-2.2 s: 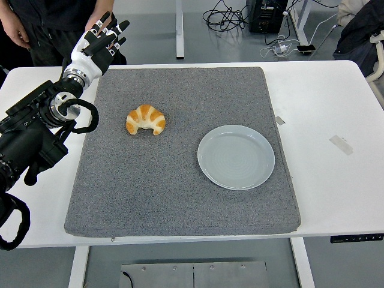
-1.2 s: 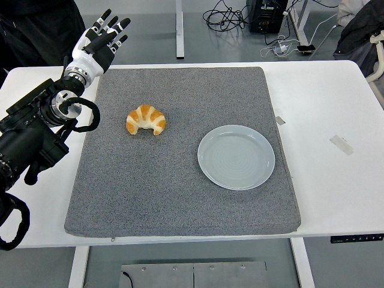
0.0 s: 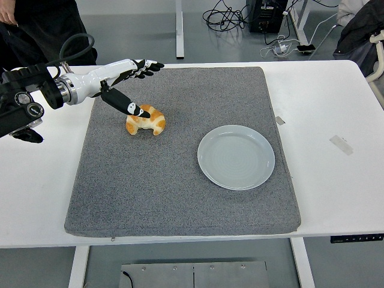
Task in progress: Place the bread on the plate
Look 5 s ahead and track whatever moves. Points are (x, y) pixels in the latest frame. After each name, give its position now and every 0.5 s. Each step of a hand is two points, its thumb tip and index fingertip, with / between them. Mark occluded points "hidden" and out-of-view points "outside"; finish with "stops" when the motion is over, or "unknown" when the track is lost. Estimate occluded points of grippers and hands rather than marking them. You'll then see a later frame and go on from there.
croissant bread: (146, 119) (146, 119) (146, 119) (146, 119) (146, 119) (146, 119) (147, 117) (151, 97) (158, 63) (197, 82) (220, 99)
white and black robot hand: (149, 116)/(163, 65) (136, 136)/(156, 92) (133, 134)/(151, 91) (143, 133)/(160, 90) (148, 133)/(165, 92) (149, 131)/(164, 102) (150, 125)/(161, 109) (154, 106)/(166, 89) (162, 73)/(175, 55) (199, 92)/(215, 75) (221, 108)/(238, 93)
human hand on the right: (0, 19)/(3, 23) (0, 19)/(2, 23) (0, 20)/(2, 24) (0, 19)/(3, 23) (0, 19)/(3, 23) (0, 19)/(4, 23) (1, 18)/(5, 22) (4, 17)/(11, 23) (6, 16)/(13, 22) (9, 16)/(15, 22) (10, 16)/(16, 22)

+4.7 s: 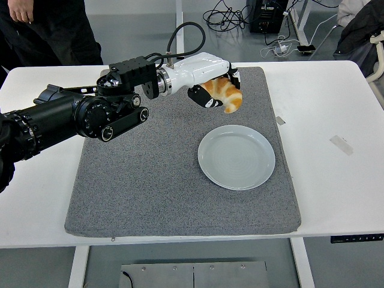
croissant bread: (221, 94) (219, 102) (224, 130) (224, 151) (222, 156) stops
white and black robot hand: (222, 104)/(239, 88) (220, 111)/(238, 98) (224, 138)/(243, 126) (224, 159)/(243, 149) (221, 163)/(240, 154) (220, 164)/(251, 144) (237, 137)/(272, 99) (250, 90)/(276, 33) (205, 29)/(199, 2) (163, 16)/(136, 0) (144, 24)/(119, 7)
human hand on the right: (10, 16)/(16, 22) (10, 16)/(16, 22) (9, 16)/(15, 22) (9, 16)/(15, 22) (9, 16)/(15, 22) (10, 16)/(16, 22) (11, 17)/(17, 23) (12, 18)/(18, 24) (13, 18)/(19, 25) (15, 19)/(21, 26) (34, 26)/(39, 33)

